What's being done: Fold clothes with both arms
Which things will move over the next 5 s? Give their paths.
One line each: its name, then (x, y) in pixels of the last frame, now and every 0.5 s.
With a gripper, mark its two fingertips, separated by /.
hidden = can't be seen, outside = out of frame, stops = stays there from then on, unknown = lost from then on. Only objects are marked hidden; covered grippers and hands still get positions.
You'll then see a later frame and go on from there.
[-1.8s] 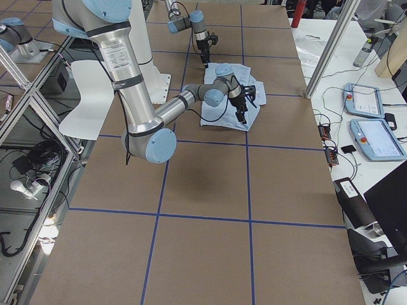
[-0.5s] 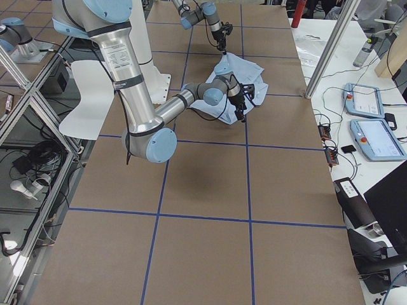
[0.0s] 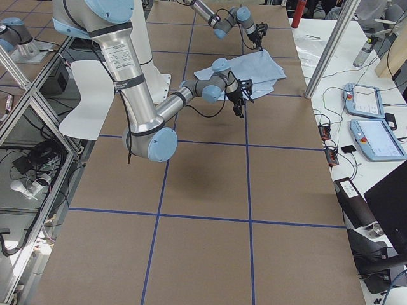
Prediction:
robot's left gripper: (262, 52)/(262, 52) (278, 53)/(277, 55) (273, 44)/(269, 51) (268, 41)/(264, 48) stops
robot's right gripper: (243, 105)/(242, 117) (239, 99)/(238, 111) (235, 88)/(232, 99) (238, 87)/(235, 95) (241, 90)/(239, 95) (244, 91)/(242, 96) (245, 93)/(243, 97) (245, 94)/(244, 98) (245, 96)/(245, 96) (248, 92)/(248, 92) (250, 89)/(248, 92)

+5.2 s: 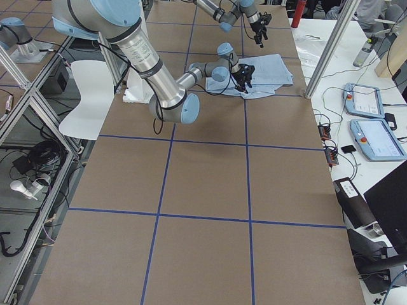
light blue shirt: (249, 76) (249, 76) (249, 76) (247, 78) (245, 83) (242, 87) (241, 88) stops
robot's right gripper: (251, 88)/(246, 95) (250, 92)/(244, 99) (249, 93)/(244, 99) (248, 93)/(245, 97) (241, 96)/(240, 97) (229, 104)/(229, 105) (231, 106)/(231, 107) (234, 99)/(232, 105) (234, 75)/(231, 86) (233, 67)/(233, 78) (220, 79)/(223, 86)

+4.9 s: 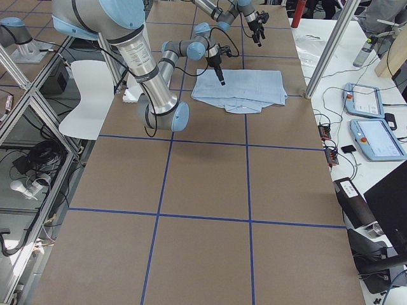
robot's left gripper: (264, 40)/(260, 47) (263, 40)/(259, 47) (263, 40)/(259, 47) (263, 40)/(259, 47) (263, 40)/(259, 47) (263, 40)/(259, 47) (263, 40)/(259, 47) (263, 40)/(259, 47) (262, 40)/(258, 47) (245, 41)/(241, 46) (216, 52)/(215, 56)
robot's right gripper: (221, 78)/(224, 85) (215, 82)/(220, 86) (210, 87)/(216, 90) (207, 91)/(212, 93) (206, 92)/(210, 94) (205, 94)/(209, 95) (210, 98)/(210, 98) (204, 108)/(205, 109) (214, 96)/(219, 102) (220, 82)/(223, 91) (219, 80)/(220, 92)

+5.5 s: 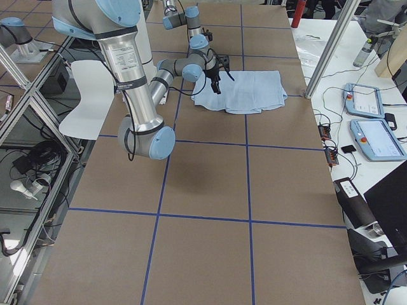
robot's left gripper: (200, 64)/(200, 68) (198, 71)/(200, 74) stops
robot's right gripper: (219, 81)/(220, 94) (219, 82)/(220, 94) (219, 82)/(219, 94) (218, 82)/(219, 94) (218, 82)/(218, 94) (210, 82)/(207, 95) (201, 85)/(194, 95) (201, 90)/(193, 98) (198, 91)/(190, 99) stops

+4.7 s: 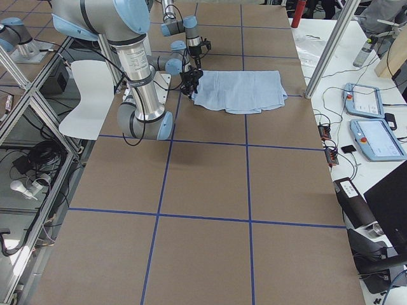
light blue shirt: (239, 91) (239, 91) (239, 91) (239, 91) (239, 91) (239, 91) (239, 91) (239, 91) (239, 90) (236, 90) (223, 87)
robot's left gripper: (200, 74)/(200, 74) (200, 74)/(200, 74) (200, 74)/(200, 74) (200, 74)/(200, 74) (200, 74)/(200, 74) (200, 74)/(200, 74) (200, 74)/(200, 74) (200, 74)/(200, 74) (200, 74)/(200, 74) (196, 64)/(196, 65) (188, 53)/(188, 53)
robot's right gripper: (196, 93)/(191, 98) (197, 93)/(191, 98) (199, 93)/(192, 98) (200, 94)/(196, 98) (201, 94)/(195, 99) (200, 94)/(194, 99) (199, 95)/(195, 99) (198, 97)/(197, 97) (199, 95)/(198, 95) (194, 85)/(194, 85) (187, 76)/(187, 76)

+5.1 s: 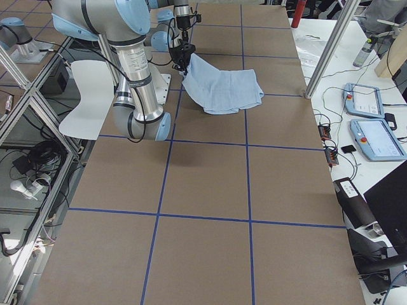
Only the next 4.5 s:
light blue shirt: (221, 87) (225, 88) (230, 88) (234, 89) (238, 89) stops
robot's left gripper: (188, 53)/(188, 53) (201, 53)/(201, 53) (227, 54)/(227, 54) (242, 57)/(242, 57) (248, 61)/(248, 62) (252, 66)/(252, 66) (252, 61)/(252, 65) (241, 43)/(239, 49) (234, 19)/(229, 26) outside/(230, 3)
robot's right gripper: (187, 75)/(187, 75) (201, 75)/(201, 75) (224, 78)/(224, 78) (242, 77)/(242, 77) (251, 79)/(251, 79) (255, 81)/(255, 81) (258, 71)/(255, 79) (260, 68)/(257, 78) (262, 90)/(264, 102) (254, 138)/(262, 154)

